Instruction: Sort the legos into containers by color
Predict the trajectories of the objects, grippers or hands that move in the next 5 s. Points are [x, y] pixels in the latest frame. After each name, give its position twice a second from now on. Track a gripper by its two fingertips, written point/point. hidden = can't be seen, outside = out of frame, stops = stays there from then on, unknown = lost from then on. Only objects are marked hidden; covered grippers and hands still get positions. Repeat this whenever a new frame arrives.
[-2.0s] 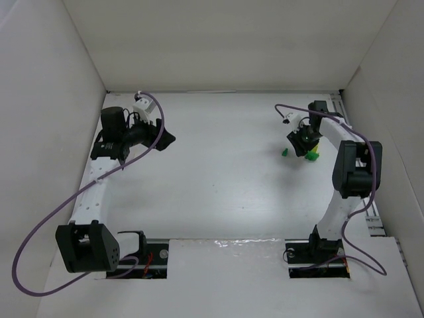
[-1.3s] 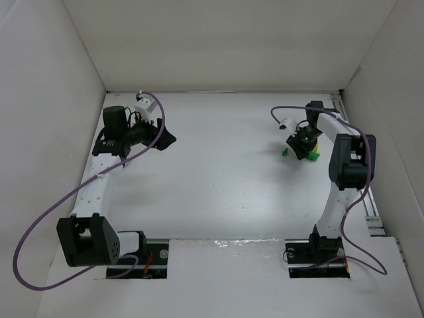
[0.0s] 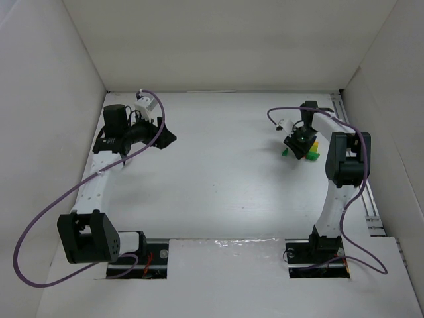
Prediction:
small orange lego: [302, 156] hidden hidden hidden [214, 142] [203, 146] [199, 147] [197, 147] stops
robot's left gripper: [163, 131]/[176, 137] [163, 131]/[176, 137] [162, 132]/[178, 141] [171, 142]/[186, 161] [172, 143]/[183, 158] [188, 143]/[196, 161] [191, 143]/[198, 155] [192, 141]/[198, 152] [193, 141]/[198, 151] [194, 142]/[199, 150] [195, 144]/[198, 149]
robot's right gripper: [299, 159]/[303, 153] [303, 158]/[305, 156] [289, 154]/[290, 153] [236, 156]/[236, 155] [210, 148]/[210, 148] [203, 147]/[202, 148] [199, 149]/[199, 149] [197, 150]/[197, 150] stops

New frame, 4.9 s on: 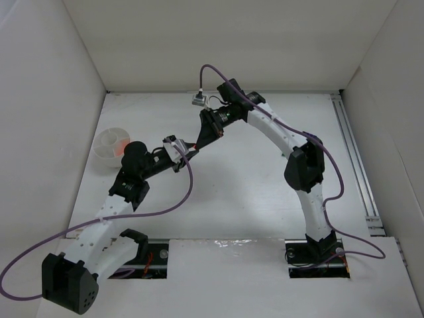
robot's left gripper: [195, 144]/[198, 148] [189, 144]/[192, 147] [153, 134]/[157, 134] [126, 142]/[130, 140] [120, 142]/[124, 140] [119, 146]/[122, 144] [119, 147]/[122, 145] [119, 146]/[126, 142] [127, 120]/[147, 119] [139, 123]/[163, 126] [137, 122]/[164, 125]
robot's right gripper: [195, 149]/[195, 149] [212, 130]/[213, 131] [244, 115]/[250, 114] [247, 113]/[253, 112] [247, 113]/[253, 112] [247, 114]/[252, 112] [246, 115]/[252, 113] [243, 117]/[249, 115] [252, 126]/[259, 124] [282, 151]/[297, 149] [286, 146]/[297, 147]

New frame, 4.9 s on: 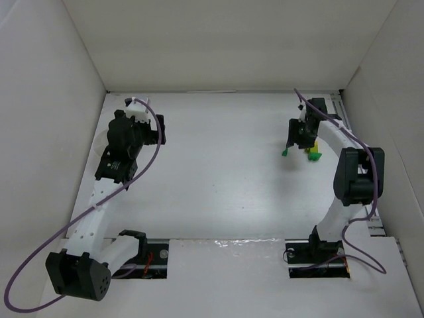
small green lego: [285, 152] [285, 152] [285, 152] [282, 151] [279, 149] [244, 134] [219, 123] [209, 125] [204, 124] stops
robot's left gripper: [138, 121]/[164, 125] [135, 123]/[162, 126] [134, 123]/[162, 126] [134, 123]/[161, 126] [140, 128]/[167, 134] [174, 138]/[191, 151] [193, 132]/[207, 136] [193, 125]/[203, 126] [196, 127]/[208, 127] [197, 125]/[205, 125] [200, 125]/[204, 125]
robot's right gripper: [287, 146]/[298, 147] [282, 147]/[291, 148] [283, 147]/[291, 148] [284, 149]/[288, 150] [280, 147]/[282, 147] [244, 127]/[244, 128] [217, 118]/[218, 119] [208, 119]/[209, 120] [202, 119]/[203, 120] stops

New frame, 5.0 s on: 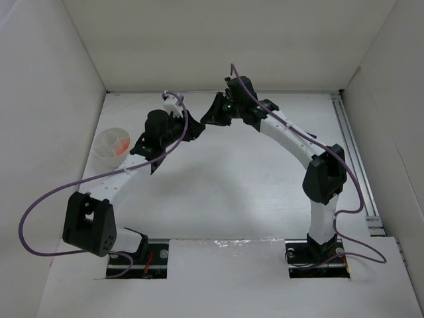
small green lego: [203, 124] [196, 129] [160, 143] hidden hidden hidden [109, 152] [109, 155] [109, 156] hidden hidden
robot's left gripper: [200, 125]/[204, 125] [199, 127]/[202, 128] [154, 141]/[158, 143] [118, 158]/[121, 161] [99, 154]/[102, 156] [99, 149]/[101, 152] [105, 150]/[107, 154] [103, 148]/[105, 154] [104, 130]/[113, 142] [152, 120]/[165, 142] [156, 125]/[171, 146]
robot's right gripper: [202, 121]/[203, 121] [195, 114]/[208, 120] [254, 92]/[265, 99] [258, 97]/[268, 103] [258, 97]/[268, 103] [258, 97]/[267, 103] [259, 98]/[268, 103] [259, 98]/[268, 103] [265, 103]/[276, 106] [321, 123]/[336, 121] [311, 152]/[327, 150]

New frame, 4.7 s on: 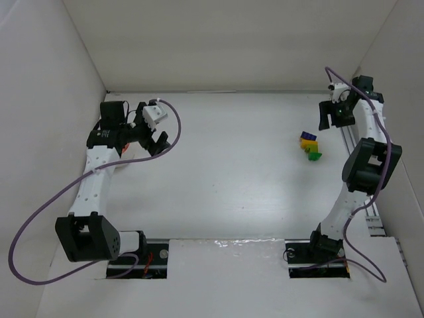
large green lego: [315, 156] [315, 156] [315, 156] [314, 156] [313, 156] [267, 130] [239, 126] [215, 126] stops
lime lego brick: [313, 150] [313, 150] [313, 150] [313, 150] [311, 150] [266, 125] [239, 120] [216, 120] stops
yellow and lime lego piece: [308, 145] [308, 144] [307, 144] [307, 144] [305, 143] [261, 117] [235, 111] [214, 110] stops
robot's left gripper: [157, 124]/[170, 144] [156, 125]/[171, 146] [156, 127]/[171, 147] [156, 127]/[171, 148] [153, 127]/[170, 147] [160, 132]/[179, 146] [196, 133]/[211, 146] [199, 125]/[216, 130] [202, 124]/[215, 128] [207, 123]/[211, 124] [203, 122]/[219, 126]
robot's right gripper: [320, 129]/[336, 127] [308, 150]/[324, 149] [307, 148]/[322, 147] [303, 149]/[319, 150] [305, 149]/[315, 149] [262, 122]/[272, 122] [225, 114]/[234, 118] [211, 114]/[220, 119] [207, 115]/[217, 121] [207, 116]/[216, 121] [209, 112]/[218, 118]

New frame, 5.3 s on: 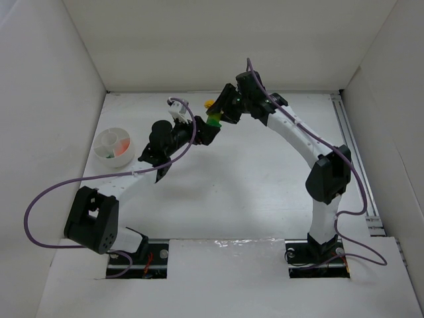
large green lego: [213, 123] [212, 124] [212, 123] [211, 123] [209, 124] [209, 130] [206, 136] [201, 153] [199, 172] [202, 177] [205, 174]
lime lego brick: [215, 117] [213, 118] [212, 117] [211, 118] [209, 119] [208, 125] [205, 131] [203, 149] [204, 172] [208, 177] [210, 174]
yellow and lime lego piece: [213, 107] [211, 108] [209, 108] [208, 108] [206, 108] [211, 103] [224, 107] [252, 140] [265, 154] [268, 157] [268, 156]
robot's left gripper: [204, 124]/[219, 127] [208, 126]/[214, 127] [208, 125]/[216, 127] [207, 124]/[218, 127] [208, 124]/[214, 125] [208, 125]/[214, 126] [204, 137]/[210, 137] [201, 157]/[205, 163] [200, 175]/[201, 183] [205, 176]/[205, 184] [208, 171]/[208, 180]
robot's right gripper: [209, 111]/[218, 117] [207, 112]/[216, 118] [206, 110]/[215, 116] [204, 112]/[213, 118] [203, 112]/[213, 118] [205, 111]/[215, 116] [221, 104]/[231, 109] [267, 145]/[276, 144] [261, 155]/[266, 142] [225, 180]/[220, 163] [213, 180]/[208, 164]

